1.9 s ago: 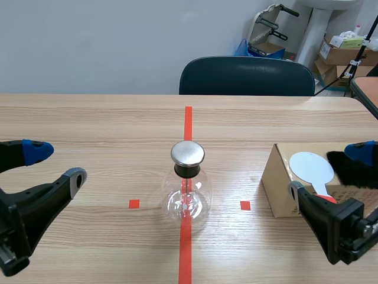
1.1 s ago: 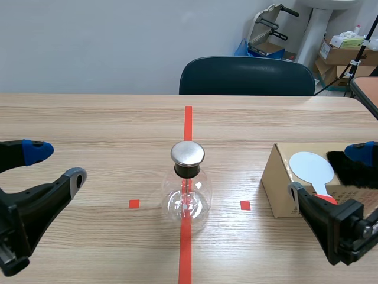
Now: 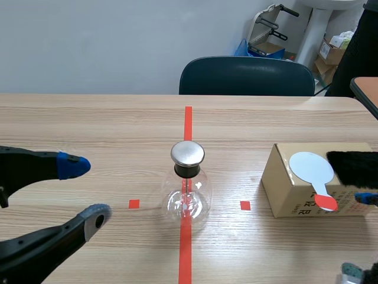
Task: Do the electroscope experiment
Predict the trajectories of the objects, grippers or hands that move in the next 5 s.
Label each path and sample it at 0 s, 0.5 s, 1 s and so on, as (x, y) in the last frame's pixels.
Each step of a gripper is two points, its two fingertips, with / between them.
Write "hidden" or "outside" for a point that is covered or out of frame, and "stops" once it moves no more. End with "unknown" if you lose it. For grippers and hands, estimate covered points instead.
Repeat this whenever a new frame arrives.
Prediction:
robot's left gripper: (91, 172)/(108, 207) (104, 180)/(119, 220) stops
robot's right gripper: (345, 270)/(358, 206) (319, 236)/(342, 185) (314, 220)/(336, 172) (311, 215)/(332, 167) (317, 204)/(327, 181) (322, 193)/(322, 193) stops

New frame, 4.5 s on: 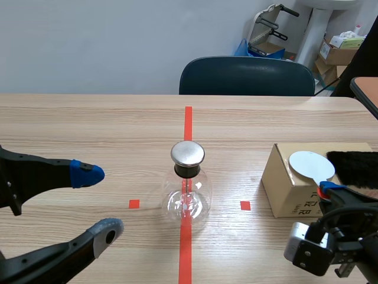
white paddle with red-tipped handle: (314, 171) (314, 171) (314, 171) (314, 171) (308, 153) (282, 118) (264, 121) (262, 123) stops
robot's left gripper: (105, 180)/(119, 221) (105, 180)/(119, 221) (105, 180)/(119, 221) (105, 181)/(120, 222) (106, 187)/(118, 221) (117, 191)/(120, 198) (129, 202)/(131, 204) (143, 210)/(144, 212) (147, 209)/(148, 210) stops
robot's right gripper: (322, 193)/(322, 193) (322, 193)/(322, 193) (322, 193)/(322, 193) (322, 193)/(322, 193) (318, 182)/(319, 181) (289, 134)/(289, 133) (266, 140)/(267, 139) (266, 148)/(267, 147) stops

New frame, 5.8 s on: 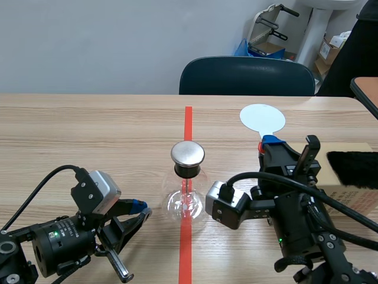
white paddle with red-tipped handle: (263, 124) (263, 124) (263, 124) (263, 124) (264, 124) (247, 126) (214, 136) (191, 148) (203, 149) (256, 136) (290, 135)
robot's right gripper: (266, 147)/(266, 146) (266, 147)/(266, 146) (266, 147)/(266, 146) (266, 147)/(266, 146) (267, 147)/(267, 146) (257, 148)/(257, 147) (219, 157)/(219, 156) (204, 177)/(204, 176) (207, 176)/(207, 176) (258, 160)/(258, 159) (298, 158)/(298, 157)

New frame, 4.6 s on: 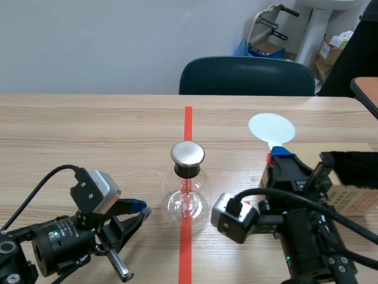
white paddle with red-tipped handle: (273, 134) (294, 135) (259, 132) (211, 141) (215, 141) (233, 137) (250, 133) (294, 133) stops
robot's right gripper: (273, 158)/(273, 157) (297, 158)/(298, 157) (268, 156)/(269, 155) (220, 166)/(220, 165) (205, 176)/(205, 175) (204, 176)/(205, 176) (254, 158)/(254, 158) (294, 156)/(295, 156) stops

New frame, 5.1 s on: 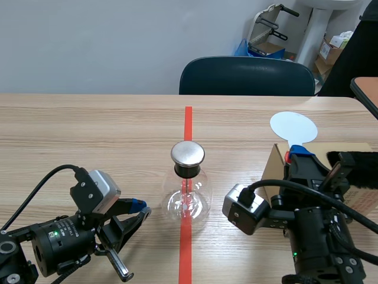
white paddle with red-tipped handle: (294, 133) (290, 133) (305, 138) (333, 146) (369, 158) (377, 167) (377, 176) (368, 182) (372, 183) (375, 183) (371, 184)
robot's left gripper: (148, 208)/(149, 210) (146, 204)/(152, 211) (138, 193)/(159, 211) (143, 195)/(171, 223) (140, 193)/(168, 220) (120, 172)/(147, 196) (122, 176)/(146, 213) (128, 181)/(147, 234) (131, 208)/outside (131, 203)/(156, 270) (134, 203)/(159, 275)
robot's right gripper: (293, 156)/(294, 156) (293, 156)/(294, 156) (289, 152)/(289, 151) (342, 169)/(343, 168) outside outside outside outside (368, 224)/(368, 223) (368, 225)/(369, 224) outside

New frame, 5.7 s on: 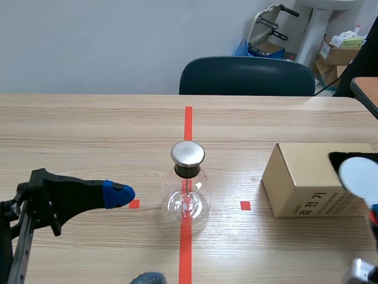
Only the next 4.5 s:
white paddle with red-tipped handle: (365, 185) (377, 179) (377, 178) (358, 182) (367, 181) (346, 182) (343, 184) (353, 184) (368, 185) (377, 185)
robot's left gripper: (134, 199)/(159, 271) (138, 200)/(163, 273) (139, 202)/outside (135, 195)/(163, 275) (133, 190)/(162, 267) stops
robot's right gripper: (377, 216)/outside outside outside (366, 212)/(366, 212) (367, 212)/(368, 211) outside outside outside (363, 219)/(364, 219) (360, 219)/(361, 218)

